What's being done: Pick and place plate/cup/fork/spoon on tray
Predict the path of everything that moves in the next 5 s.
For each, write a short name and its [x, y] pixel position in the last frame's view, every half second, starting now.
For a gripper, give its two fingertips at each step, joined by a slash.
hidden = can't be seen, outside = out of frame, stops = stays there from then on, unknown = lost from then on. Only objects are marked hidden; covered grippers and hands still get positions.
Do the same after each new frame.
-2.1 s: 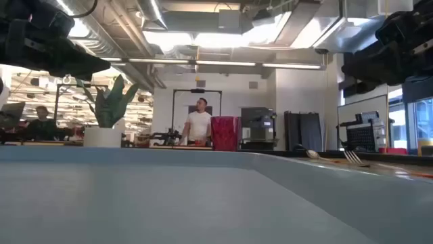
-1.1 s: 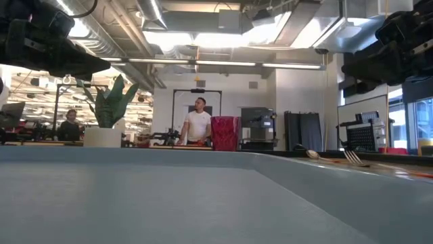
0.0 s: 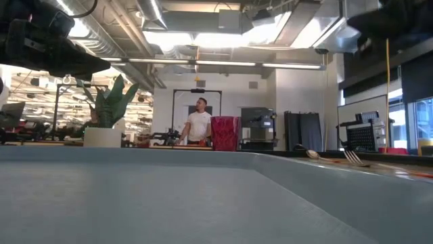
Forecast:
light blue tray: [196, 199] [196, 199] [196, 199] [196, 199] [196, 199] [196, 199] [201, 196] [205, 185] [204, 170] stops
robot's left gripper: [109, 66]/[109, 66] [109, 61]/[109, 61] [109, 60]/[109, 60] [109, 60]/[109, 60] [109, 59]/[109, 59] [109, 59]/[109, 59] [109, 59]/[109, 59] [109, 60]/[109, 60] [109, 60]/[109, 60] [109, 58]/[109, 58] [107, 29]/[107, 29]
robot's right gripper: [348, 20]/[347, 22] [307, 27]/[306, 29] [272, 39]/[271, 41] [227, 84]/[227, 86] [211, 138]/[211, 138] [213, 163]/[213, 163] [221, 168]/[221, 168] [238, 170]/[238, 170] [264, 166]/[264, 166] [240, 132]/[240, 132] [199, 57]/[199, 57]

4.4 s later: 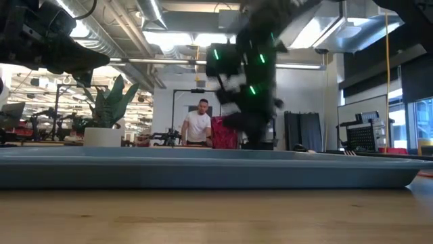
robot's left gripper: [109, 60]/[109, 60] [107, 29]/[107, 29] [96, 73]/[96, 73] [86, 97]/[86, 97] [86, 116]/[86, 116] [83, 148]/[83, 148] [109, 147]/[109, 147] [114, 144]/[114, 144] [123, 142]/[123, 142] [116, 152]/[116, 152] [124, 155]/[124, 155]
robot's right gripper: [250, 145]/[250, 145] [204, 76]/[204, 76] outside outside [287, 3]/[287, 3] [277, 51]/[277, 51] [276, 53]/[276, 53] stops

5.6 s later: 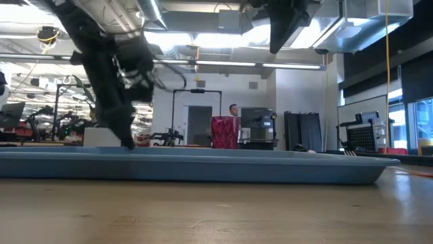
dark blue plate: hidden hidden hidden hidden hidden hidden hidden hidden hidden [323, 4] [239, 38]
robot's left gripper: [134, 146]/[134, 146] [160, 71]/[160, 71] [150, 28]/[150, 28] [145, 19]/[145, 19] [145, 19]/[145, 19] [138, 2]/[138, 2] [140, 0]/[140, 0] outside outside outside outside
robot's right gripper: [273, 53]/[273, 53] [283, 27]/[283, 27] [353, 3]/[353, 4] outside/[428, 28] outside outside outside outside outside [307, 23]/[307, 24] [232, 76]/[232, 76]

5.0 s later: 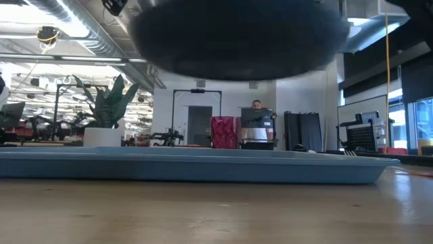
dark blue plate: [239, 38] [213, 92] [187, 146] stops
robot's left gripper: outside outside outside outside [138, 4]/[138, 3] [141, 19]/[141, 18] [165, 29]/[165, 29] [209, 63]/[209, 63] [210, 87]/[210, 87] [203, 81]/[203, 82] [204, 77]/[204, 78]
robot's right gripper: [232, 76]/[232, 76] [209, 119]/[209, 120] [201, 142]/[201, 142] [199, 142]/[200, 143] [199, 99]/[200, 101] [220, 16]/[220, 20] outside outside [279, 1]/[280, 3] stops

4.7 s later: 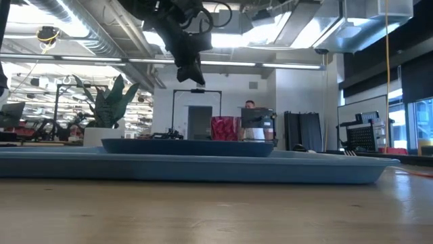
robot's left gripper: [203, 81]/[204, 82] [211, 75]/[211, 76] [197, 66]/[196, 65] [192, 69]/[192, 68] [203, 85]/[203, 84] [216, 104]/[216, 104] [219, 102]/[219, 102] [219, 102]/[219, 102] [216, 112]/[216, 113] stops

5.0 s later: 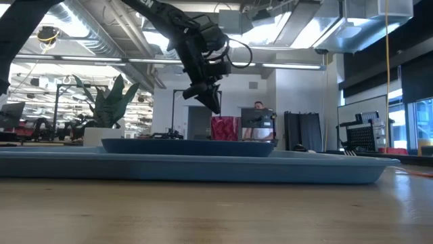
red translucent cup: [225, 134] [225, 134] [225, 134] [225, 134] [224, 134] [223, 134] [223, 134] [222, 134] [220, 129] [208, 108] [172, 79]
robot's left gripper: [219, 111]/[218, 112] [218, 114]/[218, 115] [217, 114]/[217, 115] [218, 113]/[218, 113] [219, 115]/[218, 116] [219, 115]/[219, 116] [220, 114]/[219, 115] [219, 120]/[218, 121] [218, 125]/[218, 125] [207, 91]/[207, 91] [171, 55]/[170, 55]

